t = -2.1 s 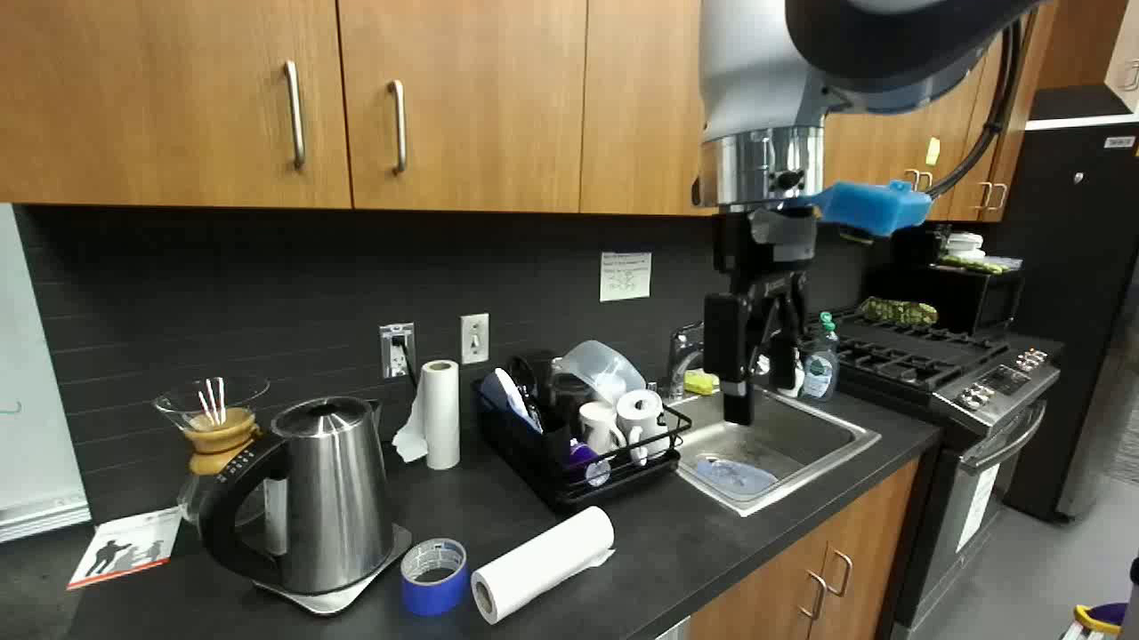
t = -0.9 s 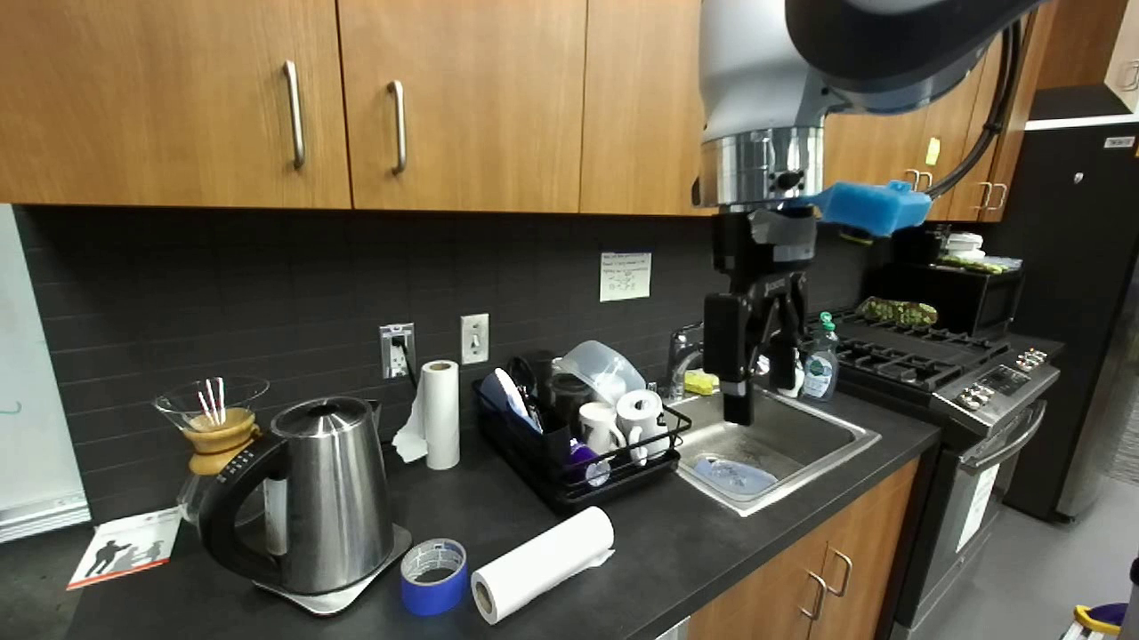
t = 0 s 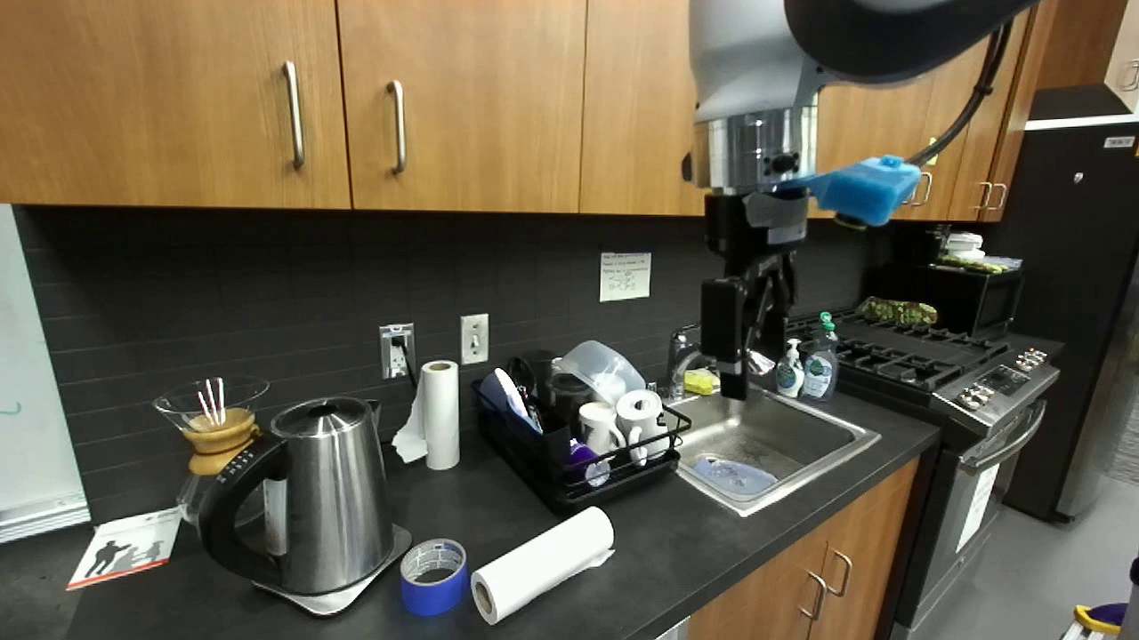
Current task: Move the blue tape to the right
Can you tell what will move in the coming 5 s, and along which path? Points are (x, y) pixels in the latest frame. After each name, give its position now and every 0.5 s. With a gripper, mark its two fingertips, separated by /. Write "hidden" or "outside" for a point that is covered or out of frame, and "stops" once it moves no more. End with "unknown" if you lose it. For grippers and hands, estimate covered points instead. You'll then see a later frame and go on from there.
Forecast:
gripper: (769, 361)/(735, 400) (672, 297)/(646, 357) (541, 370)/(506, 460) (510, 467)/(474, 559) (510, 479)/(474, 567) (510, 479)/(474, 568) (475, 446)/(432, 519) (450, 416)/(407, 474) (464, 451)/(406, 507) (432, 453)/(352, 494) (361, 480)/(263, 519)

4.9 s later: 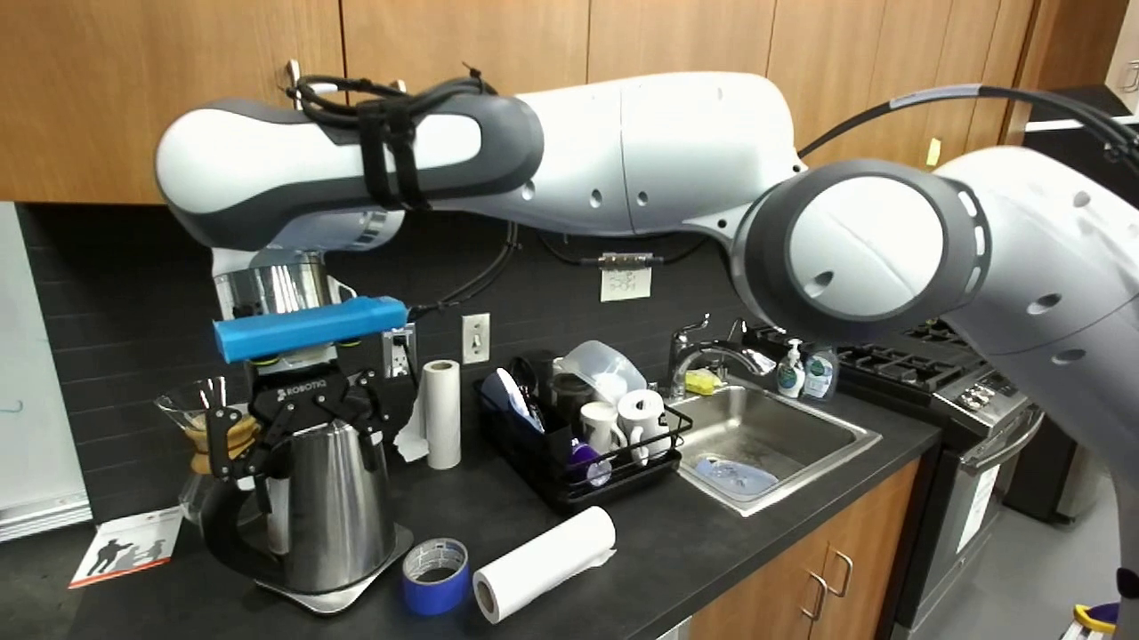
gripper: (370, 473)/(274, 511) (360, 477)/(263, 515) (374, 480)/(282, 518) (411, 494)/(324, 526) (426, 573)/(333, 605) (422, 598)/(361, 616) (375, 604)/(372, 605) (374, 597)/(343, 607) (388, 595)/(335, 614) (406, 608)/(352, 628) (413, 614)/(412, 615)

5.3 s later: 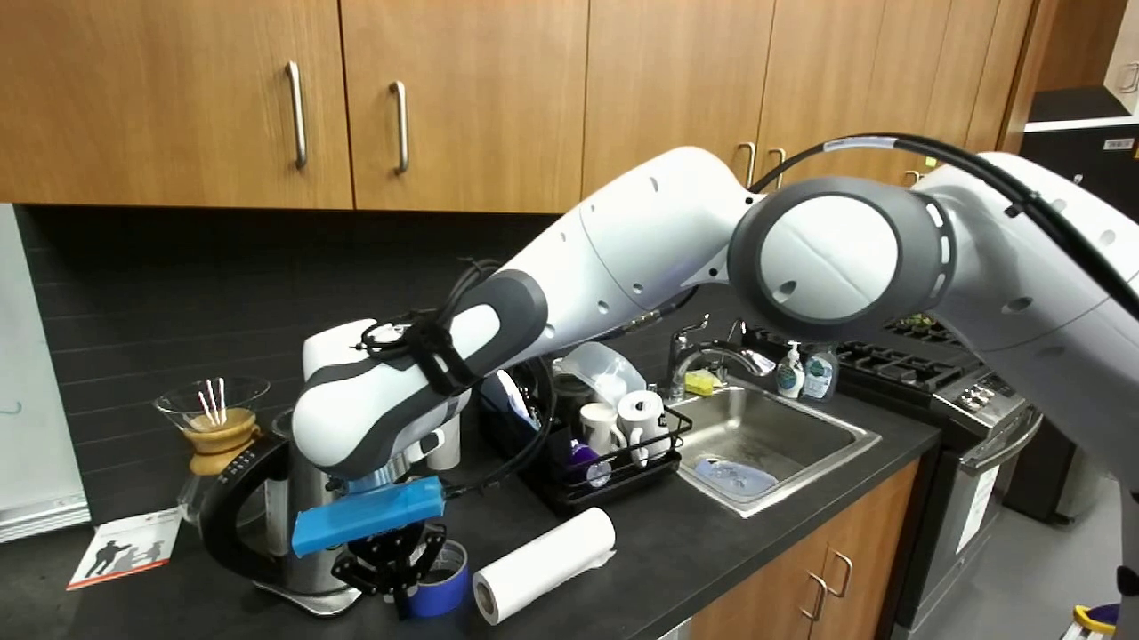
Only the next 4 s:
blue tape roll: (434, 576) (435, 575) (443, 564) (457, 553) (471, 543) (484, 533) stops
gripper: (408, 614)/(408, 615) (401, 631)/(400, 632) (407, 616)/(406, 616) (429, 589)/(428, 589) (492, 529)/(491, 529) (496, 531)/(494, 531) (443, 526)/(406, 519) (465, 536)/(385, 532) (524, 593)/(443, 591)

